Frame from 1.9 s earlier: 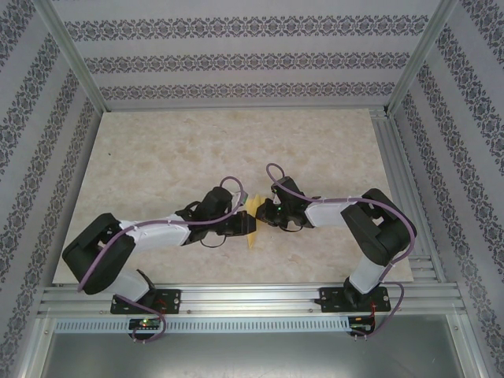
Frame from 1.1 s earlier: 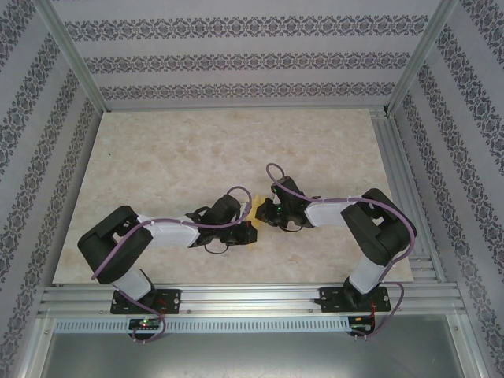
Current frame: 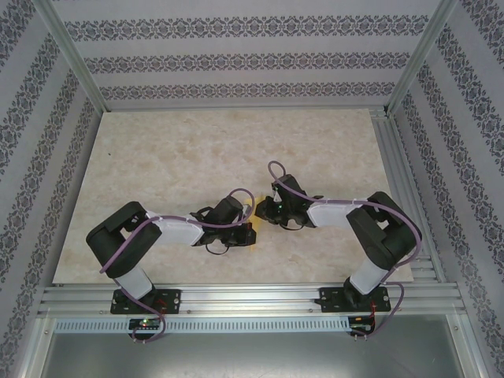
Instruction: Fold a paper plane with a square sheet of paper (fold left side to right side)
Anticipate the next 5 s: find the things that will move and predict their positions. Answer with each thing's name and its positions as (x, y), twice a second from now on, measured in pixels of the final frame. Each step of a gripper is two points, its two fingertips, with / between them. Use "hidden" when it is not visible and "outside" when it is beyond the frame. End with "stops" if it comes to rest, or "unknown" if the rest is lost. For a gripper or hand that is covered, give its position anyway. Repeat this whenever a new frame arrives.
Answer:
robot's right gripper: (255, 215)/(258, 216) (262, 220)/(264, 221) (255, 227)/(257, 228) (256, 221)/(257, 222) (255, 214)/(256, 215) (254, 206)/(255, 207) (253, 194)/(255, 195) (256, 185)/(258, 186) (263, 188)/(265, 189) (253, 205)/(254, 206) (251, 204)/(253, 204)

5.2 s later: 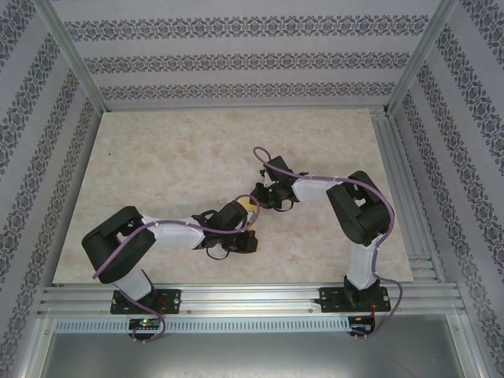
yellow folded paper: (249, 215) (249, 215) (249, 215) (249, 215) (249, 215) (249, 215) (249, 215) (249, 215) (249, 215) (252, 214) (267, 213)
robot's left gripper: (255, 249)/(256, 249) (254, 254)/(255, 254) (256, 232)/(257, 232) (260, 238)/(261, 238) (259, 246)/(259, 246) (256, 237)/(257, 237) (212, 193)/(216, 192) (192, 201)/(198, 198) (187, 211)/(194, 208) stops
robot's right gripper: (251, 203)/(253, 204) (251, 202)/(253, 202) (251, 202)/(253, 202) (251, 201)/(253, 202) (251, 201)/(254, 202) (252, 199)/(257, 200) (256, 188)/(269, 189) (231, 199)/(244, 193) (240, 215)/(251, 207) (246, 210)/(252, 206) (261, 206)/(261, 206)

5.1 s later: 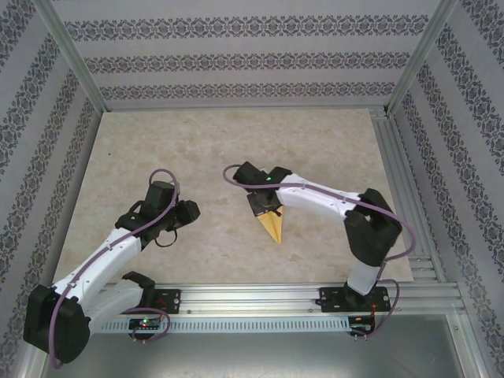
yellow folded paper: (271, 213) (269, 222) (269, 222) (269, 222) (270, 222) (273, 222) (277, 221) (283, 208) (287, 181) (287, 162) (288, 160)
robot's left gripper: (189, 215)/(197, 212) (209, 211)/(215, 208) (219, 207)/(225, 204) (218, 206)/(224, 203) (218, 206)/(224, 203) (218, 206)/(224, 203) (217, 206)/(224, 203) (212, 204)/(220, 201) (198, 203)/(214, 198) (181, 211)/(206, 203) (180, 212)/(205, 203)
robot's right gripper: (265, 205)/(265, 205) (262, 214)/(266, 213) (256, 229)/(271, 224) (262, 230)/(280, 225) (264, 229)/(279, 226) (271, 229)/(278, 228) (278, 229)/(283, 228) (286, 222)/(286, 222) (285, 182)/(285, 182) (287, 170)/(288, 170) (285, 170)/(289, 169)

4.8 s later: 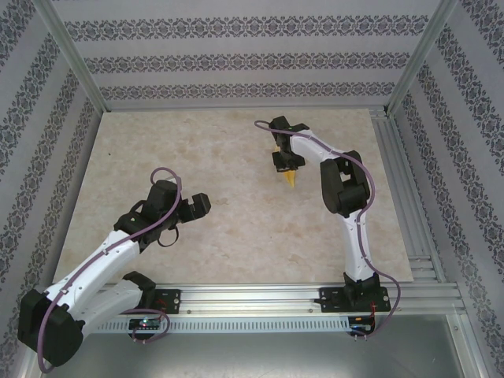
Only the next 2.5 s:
robot's left gripper: (180, 211)/(205, 203) (181, 212)/(206, 204) (179, 213)/(205, 205) (147, 194)/(176, 183) (124, 189)/(154, 180) (135, 181)/(164, 177)
robot's right gripper: (286, 170)/(288, 170) (285, 169)/(290, 169) (284, 157)/(294, 156) (327, 164)/(348, 165) (343, 182)/(371, 190) (333, 170)/(360, 173)

